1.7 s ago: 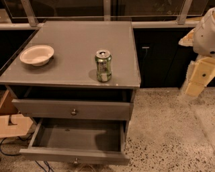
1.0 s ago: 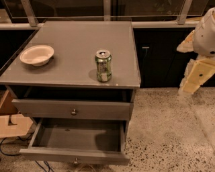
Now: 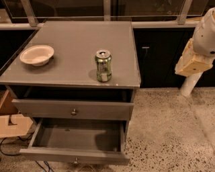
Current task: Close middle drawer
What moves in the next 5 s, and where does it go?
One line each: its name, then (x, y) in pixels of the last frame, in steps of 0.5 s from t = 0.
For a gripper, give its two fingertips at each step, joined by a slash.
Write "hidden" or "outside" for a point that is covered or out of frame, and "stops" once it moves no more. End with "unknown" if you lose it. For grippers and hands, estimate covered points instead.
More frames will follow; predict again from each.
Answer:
robot gripper: (176, 70)/(176, 73) (169, 83)/(169, 86) (165, 100)/(165, 103) (161, 118)/(161, 121) (155, 136)/(156, 139) (147, 153)/(147, 156) (141, 161)/(141, 164) (136, 165)/(136, 168) (129, 167)/(129, 170) (125, 169)/(126, 171) outside

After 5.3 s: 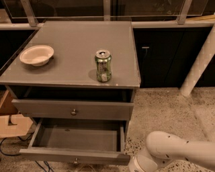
robot gripper: outside outside outside (110, 170)/(111, 171) (109, 168)/(110, 171) (110, 170)/(111, 171) (110, 171)/(111, 171) (108, 166)/(109, 169) (107, 164)/(108, 166) (107, 164)/(108, 166) (108, 161)/(107, 167)

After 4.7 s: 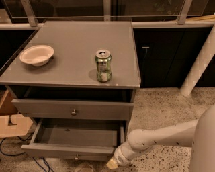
gray middle drawer: (78, 137) (78, 135) (79, 133) (79, 131) stops
robot gripper: (107, 164)/(108, 166) (108, 159)/(106, 168) (109, 155)/(104, 170) (109, 155)/(104, 169) (105, 157)/(104, 163) (100, 152)/(101, 155) (94, 142)/(95, 144) (99, 143)/(100, 145) (109, 146)/(110, 149) (107, 150)/(108, 152) (101, 150)/(103, 152)

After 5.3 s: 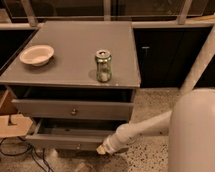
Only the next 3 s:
gray middle drawer: (80, 130) (80, 127) (81, 124) (81, 123) (82, 120) stops
robot gripper: (97, 149)/(98, 151) (96, 145)/(97, 147) (95, 141)/(96, 143) (95, 139)/(96, 142) (95, 134)/(97, 136) (98, 137)/(100, 139) (101, 140)/(103, 142)

